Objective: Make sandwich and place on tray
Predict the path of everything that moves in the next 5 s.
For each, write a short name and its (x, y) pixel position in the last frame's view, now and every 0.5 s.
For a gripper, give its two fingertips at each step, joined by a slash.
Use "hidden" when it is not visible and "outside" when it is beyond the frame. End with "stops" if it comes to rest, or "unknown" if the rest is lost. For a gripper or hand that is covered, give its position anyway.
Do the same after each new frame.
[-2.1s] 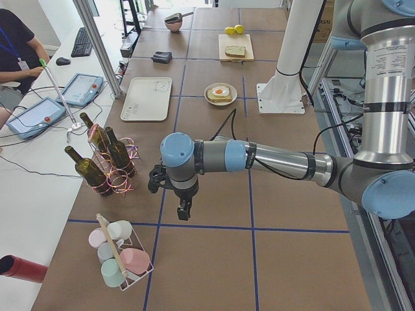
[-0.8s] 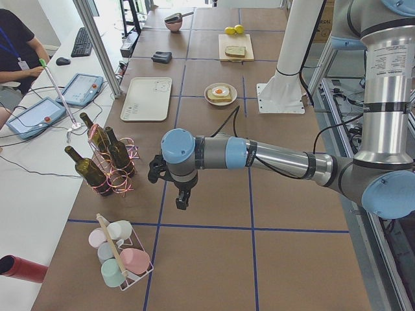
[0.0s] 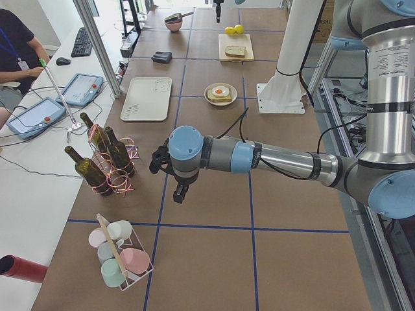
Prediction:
plain bread slice: (235, 51) (235, 51) (235, 51) (235, 51) (235, 51) (235, 51) (235, 53) (234, 55) (230, 67) (225, 82) (221, 85)
robot's right gripper: (220, 25)/(219, 22) (227, 38)/(227, 34) (232, 47)/(232, 43) (235, 50)/(235, 46) (236, 51)/(236, 48) (236, 50)/(236, 50) (236, 49)/(236, 48) (235, 49)/(235, 49) (228, 64)/(228, 64) (224, 79)/(224, 79) (219, 83)/(219, 82)

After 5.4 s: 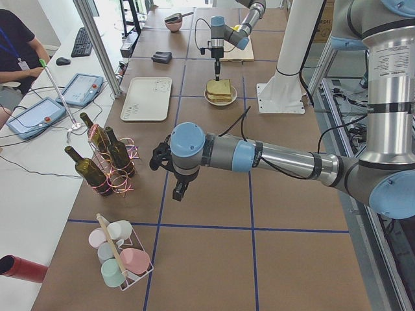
robot's left gripper: (181, 195)/(190, 173) (181, 195)/(190, 173) (181, 194)/(190, 173) (181, 191)/(191, 170) (185, 161)/(191, 140) (193, 135)/(196, 116) (211, 112)/(210, 98) (219, 109)/(216, 99) (222, 109)/(221, 102) (224, 109)/(223, 102) (224, 108)/(224, 103)
robot's right gripper: (218, 83)/(217, 83) (219, 85)/(219, 85) (219, 85)/(219, 85) (218, 83)/(218, 81) (211, 65)/(212, 63) (207, 46)/(209, 44) (210, 37)/(211, 34) stops

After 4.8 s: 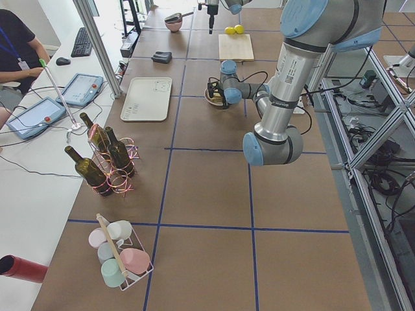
plain bread slice: (220, 90) (221, 90) (221, 89) (216, 82) (191, 80) (165, 78) (155, 85) (146, 91) stops
round white plate: (220, 95) (221, 94) (221, 93) (216, 86) (191, 84) (165, 82) (155, 89) (145, 95) stops
bread slice with fried egg: (220, 95) (220, 94) (220, 93) (215, 87) (190, 84) (165, 82) (154, 89) (145, 95) stops
robot's left gripper: (225, 109)/(224, 102) (224, 107)/(224, 105) (224, 104)/(224, 103) (220, 98)/(220, 97) (200, 93)/(200, 92) (171, 93)/(171, 93) (157, 103)/(157, 102) (154, 105)/(154, 104) (156, 104)/(156, 103) (158, 103)/(157, 101) (165, 107)/(164, 105)

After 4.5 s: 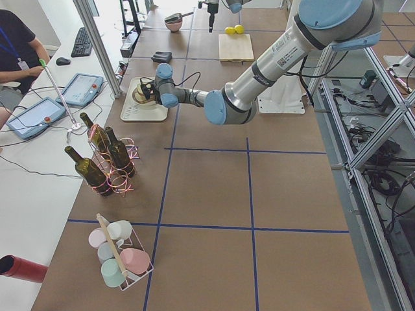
robot's left gripper: (158, 103)/(157, 101) (166, 108)/(165, 105) (178, 128)/(178, 121) (172, 169)/(181, 152) (165, 203)/(176, 184) (185, 211)/(192, 188) (192, 216)/(198, 192) (186, 222)/(193, 199) stops
robot's right gripper: (212, 35)/(213, 32) (211, 34)/(212, 31) (213, 30)/(214, 26) (217, 26)/(217, 22) (216, 13)/(215, 7) (217, 7)/(216, 2) (217, 8)/(216, 2) (218, 9)/(217, 4) stops

